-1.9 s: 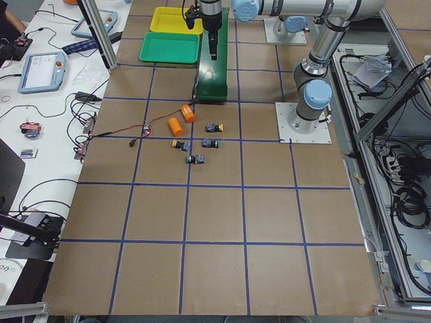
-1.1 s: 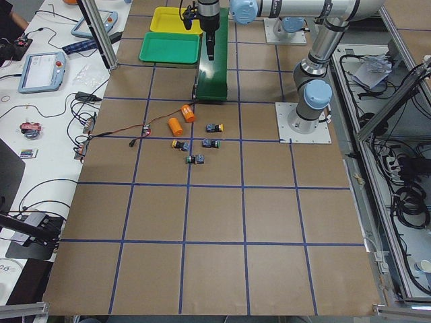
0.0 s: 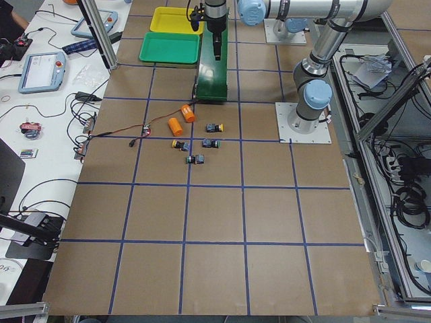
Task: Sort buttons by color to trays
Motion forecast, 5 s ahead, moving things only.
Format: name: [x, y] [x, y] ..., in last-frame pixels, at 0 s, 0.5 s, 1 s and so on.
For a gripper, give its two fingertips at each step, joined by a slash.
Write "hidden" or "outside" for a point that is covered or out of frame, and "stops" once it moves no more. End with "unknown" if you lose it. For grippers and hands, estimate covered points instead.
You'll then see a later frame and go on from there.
robot's left gripper: [218, 60]/[218, 46] [211, 65]/[210, 50] [199, 88]/[195, 73] [181, 110]/[176, 95] [174, 125]/[169, 111] [173, 128]/[169, 115] [174, 131]/[170, 117] [175, 132]/[171, 119] [177, 132]/[172, 119] [179, 133]/[174, 120] [176, 129]/[172, 117]
robot's right gripper: outside outside outside [203, 1]/outside [203, 2]/outside [203, 2]/outside stops

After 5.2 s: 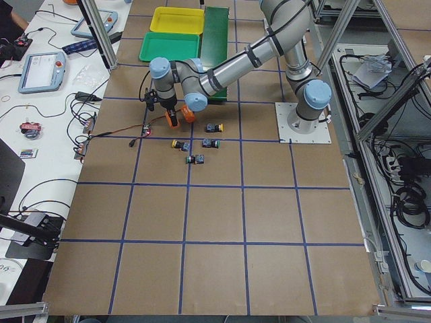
plain orange cylinder: [172, 119] [187, 97] [200, 83] [209, 85] [209, 84] [209, 82] [209, 81] [209, 79] hidden hidden [211, 69]
robot's left gripper: [175, 123]/[172, 111] [186, 93]/[185, 81] [205, 88]/[205, 76] [210, 90]/[210, 79] [210, 90]/[210, 78] [207, 85]/[207, 72] [193, 85]/[191, 72] [185, 104]/[181, 90] [184, 114]/[179, 101] [186, 117]/[181, 104] [187, 118]/[182, 105]

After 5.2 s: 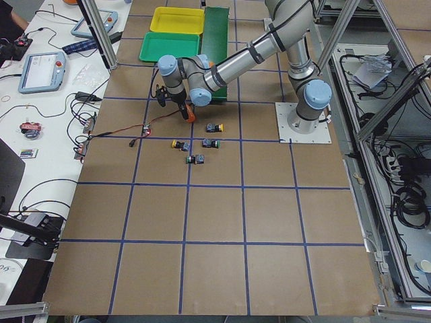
plain orange cylinder: [211, 69] [211, 67] [212, 65] [213, 62] hidden hidden hidden hidden hidden [214, 49] [214, 47]
orange cylinder with white print: [189, 113] [189, 113] [188, 113] [188, 111] [187, 99] [192, 92] [199, 87] [206, 82] [208, 81] [210, 79] hidden
robot's left gripper: [187, 119]/[183, 106] [188, 119]/[183, 106] [189, 119]/[184, 107] [188, 118]/[184, 107] [184, 107]/[182, 94] [194, 86]/[194, 74] [202, 82]/[204, 71] [203, 87]/[206, 76] [205, 86]/[208, 74] [199, 75]/[202, 63] [188, 99]/[191, 85]

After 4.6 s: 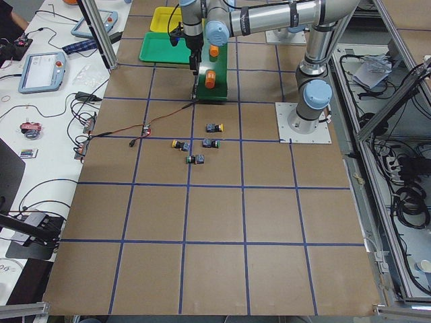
plain orange cylinder: [214, 49] [214, 47] [214, 44] [214, 42] [215, 39] [215, 37] hidden hidden hidden hidden [215, 26]
orange cylinder with white print: [210, 79] hidden hidden hidden hidden [211, 65] [212, 64] [212, 61] [212, 59] hidden hidden
yellow push button: [180, 145] [180, 145] [180, 145] [179, 143] [179, 141] [178, 139] [186, 122] [198, 100] [208, 82] stops
robot's left gripper: [197, 75]/[200, 63] [186, 106]/[190, 92] [178, 138]/[184, 123] [178, 151]/[185, 136] [179, 154]/[185, 141] [179, 148]/[182, 141] [181, 122]/[183, 115] [200, 93]/[200, 86] [211, 85]/[211, 79] stops

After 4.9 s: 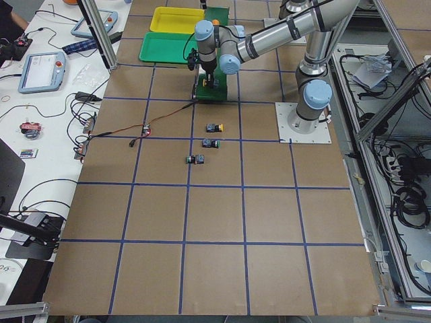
plain orange cylinder: [215, 26] hidden hidden hidden [215, 19] [215, 17] [216, 15] [216, 13] [216, 11] [216, 9] [216, 7]
orange cylinder with white print: hidden [213, 51] [213, 50] [213, 47] [213, 45] [213, 42] [213, 41] [213, 39] [213, 37] [213, 34] [213, 32]
yellow push button: [211, 83] [211, 81] hidden hidden hidden [211, 70] hidden hidden hidden hidden hidden
yellow push button: [214, 128] [214, 128] [214, 128] [214, 128] [214, 128] [214, 128] [210, 124] [206, 121] [204, 114] [206, 104] [207, 93]
robot's left gripper: [212, 87]/[212, 81] [209, 87]/[209, 73] [204, 100]/[205, 86] [210, 120]/[210, 106] [213, 129]/[212, 115] [215, 133]/[213, 119] [214, 131]/[212, 124] [205, 126]/[204, 120] [196, 97]/[196, 92] [201, 88]/[202, 82] [205, 89]/[205, 84]

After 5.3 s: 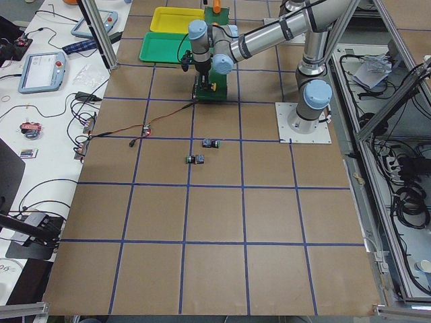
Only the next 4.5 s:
orange cylinder with white print: [213, 30] hidden hidden hidden [214, 21] [214, 19] [215, 17] [215, 15] [215, 13] [215, 12]
yellow push button: hidden hidden [213, 51] [213, 48] [213, 46] [213, 43] [213, 42] hidden hidden hidden
yellow push button: [208, 87] [209, 86] [209, 85] hidden hidden hidden [209, 72] [210, 69] [210, 66] [211, 64]
green push button: [211, 143] [211, 143] [211, 143] [211, 143] [211, 143] [211, 143] [210, 141] [206, 123] [202, 105] [202, 90]
robot's left gripper: [207, 90]/[207, 85] [205, 90]/[205, 78] [198, 98]/[197, 84] [199, 126]/[199, 110] [203, 141]/[204, 126] [203, 149]/[206, 134] [204, 149]/[206, 138] [200, 143]/[202, 137] [193, 117]/[193, 110] [195, 90]/[195, 84]
robot's right gripper: [205, 5]/outside [210, 10]/[211, 3] [210, 9]/[212, 2] [210, 9]/[212, 2] [210, 13]/[212, 7] [208, 17]/[210, 10] [206, 22]/[208, 15] [208, 25]/[210, 19] [211, 29]/[213, 22] [210, 28]/[212, 22]

